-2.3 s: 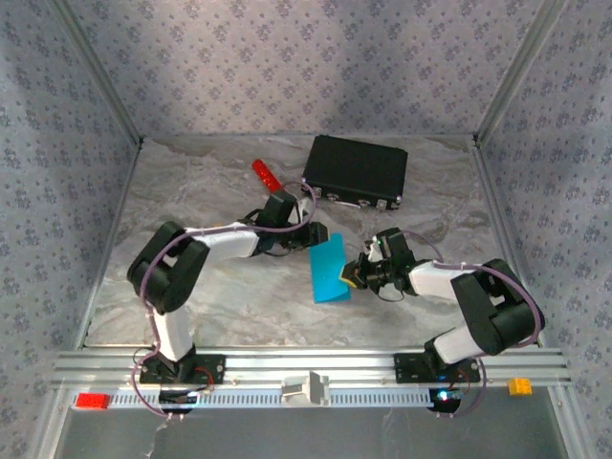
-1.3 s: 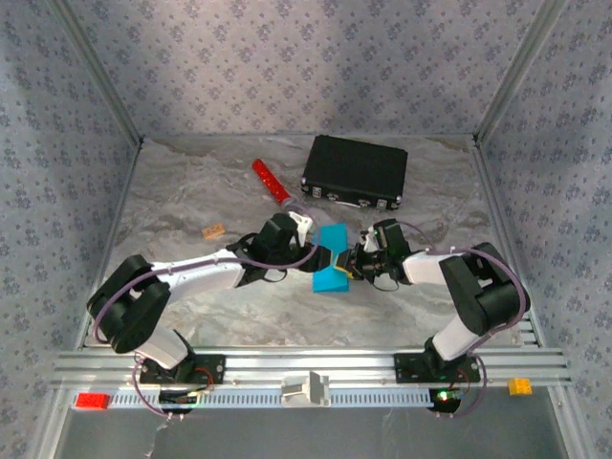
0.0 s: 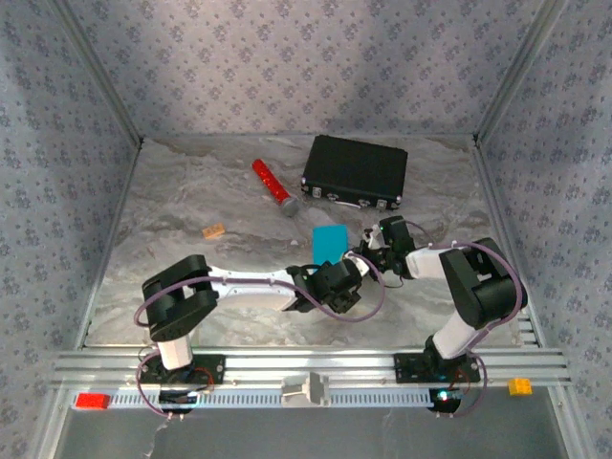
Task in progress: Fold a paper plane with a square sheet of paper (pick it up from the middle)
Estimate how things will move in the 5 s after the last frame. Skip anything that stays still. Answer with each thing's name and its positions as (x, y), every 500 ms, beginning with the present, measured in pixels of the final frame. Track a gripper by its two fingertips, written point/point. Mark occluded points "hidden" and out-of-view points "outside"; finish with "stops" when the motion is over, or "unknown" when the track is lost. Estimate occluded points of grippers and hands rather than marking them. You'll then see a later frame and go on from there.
robot's left gripper: (334, 274)/(351, 294) (336, 279)/(344, 288) (340, 285)/(340, 285) (342, 277)/(342, 277) (342, 276)/(342, 276) (339, 273)/(342, 275) (339, 272)/(342, 274) (339, 272)/(342, 273) (341, 271)/(342, 271) (339, 269)/(339, 269) (335, 270)/(336, 270)
robot's right gripper: (339, 264)/(339, 264) (339, 263)/(340, 264) (339, 261)/(341, 264) (360, 254)/(364, 259) (350, 267)/(351, 268) (345, 267)/(346, 267) (345, 267)/(346, 268) (346, 267)/(346, 267) (346, 267)/(346, 267) (348, 276)/(349, 276) (349, 280)/(349, 280)

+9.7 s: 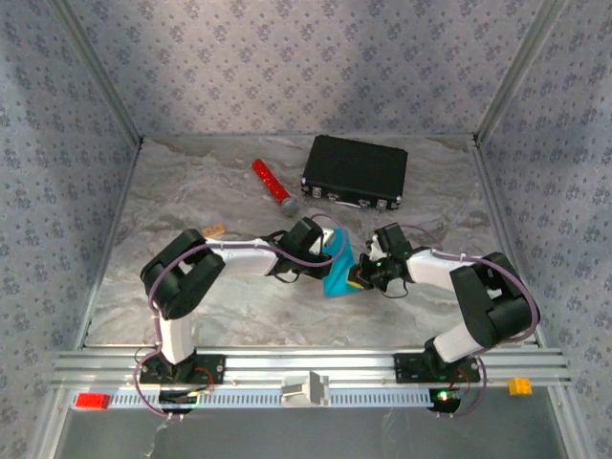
robot's right gripper: (348, 281)/(348, 281) (348, 281)/(348, 281) (348, 281)/(348, 281) (348, 281)/(348, 281) (346, 271)/(346, 272) (334, 262)/(334, 262) (336, 267)/(336, 267) (339, 265)/(340, 265) (344, 264)/(345, 264) (346, 260)/(347, 260) (352, 261)/(352, 261)

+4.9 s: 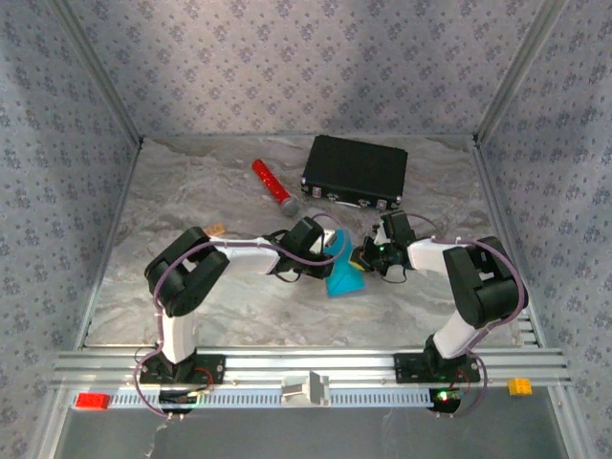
robot's left gripper: (330, 270)/(330, 270) (330, 270)/(330, 270) (330, 270)/(330, 270) (330, 269)/(330, 269) (325, 254)/(330, 255) (339, 277)/(341, 277) (340, 282)/(341, 282) (337, 286)/(339, 286) (333, 292)/(335, 292) (327, 297)/(328, 297) (337, 277)/(339, 278)

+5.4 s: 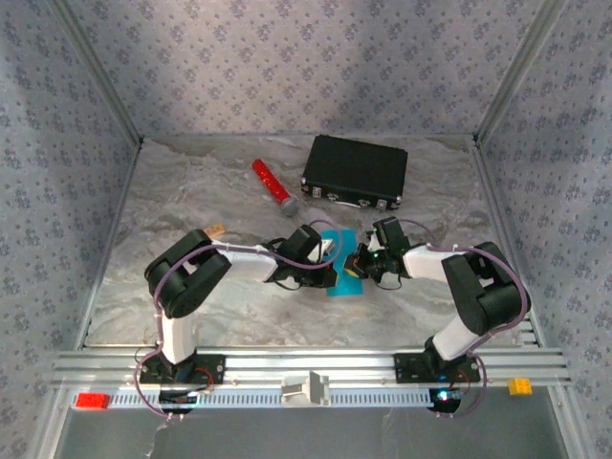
robot's left gripper: (335, 284)/(335, 284) (336, 285)/(336, 285) (336, 284)/(336, 284) (336, 284)/(336, 284) (336, 284)/(336, 284) (336, 284)/(336, 284) (336, 284)/(336, 284) (336, 284)/(336, 284) (346, 277)/(346, 277) (342, 280)/(344, 280) (333, 288)/(334, 288)
robot's right gripper: (345, 267)/(345, 268) (339, 271)/(339, 271) (348, 266)/(348, 266) (357, 258)/(357, 258) (347, 257)/(347, 257) (355, 261)/(356, 261) (353, 255)/(354, 255) (347, 267)/(347, 267) stops

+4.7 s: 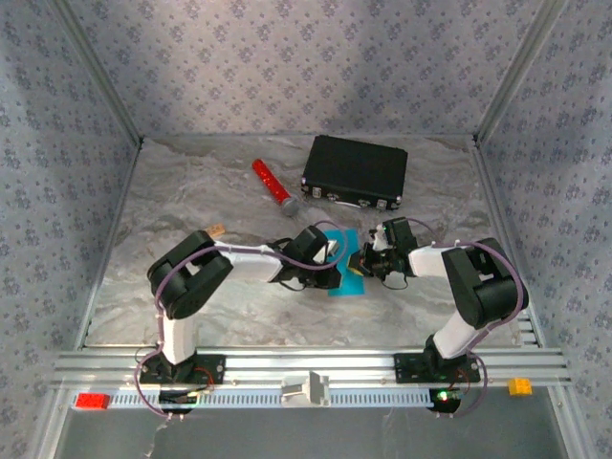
robot's left gripper: (337, 284)/(339, 284) (330, 292)/(331, 293) (328, 294)/(329, 294) (337, 285)/(338, 285) (338, 285)/(338, 285) (338, 285)/(338, 285) (333, 286)/(334, 286) (334, 262)/(336, 262) (330, 270)/(332, 270) stops
robot's right gripper: (348, 266)/(348, 266) (348, 266)/(348, 266) (348, 266)/(348, 266) (349, 265)/(349, 265) (342, 274)/(342, 274) (355, 262)/(355, 262) (364, 249)/(365, 250) (360, 269)/(367, 275) (353, 280)/(362, 287) (350, 284)/(359, 290) (345, 271)/(356, 279)

